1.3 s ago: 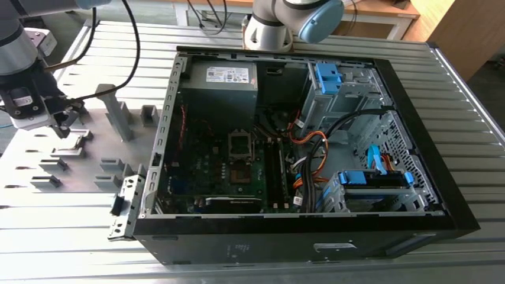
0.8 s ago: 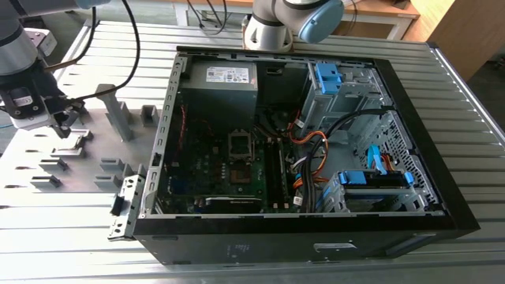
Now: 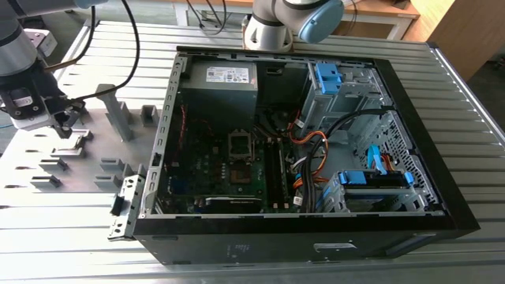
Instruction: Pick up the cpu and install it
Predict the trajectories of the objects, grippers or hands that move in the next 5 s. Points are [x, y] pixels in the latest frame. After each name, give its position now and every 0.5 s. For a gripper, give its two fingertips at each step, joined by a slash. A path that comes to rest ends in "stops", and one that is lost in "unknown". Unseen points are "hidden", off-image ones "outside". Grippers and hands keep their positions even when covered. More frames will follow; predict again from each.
gripper: [73, 141]/[73, 141] [74, 143]/[74, 143] [75, 144]/[75, 144] [75, 144]/[75, 144] [74, 144]/[74, 144] [74, 144]/[73, 144] [74, 144]/[73, 144] [80, 144]/[67, 144] [84, 144]/[63, 144] stops

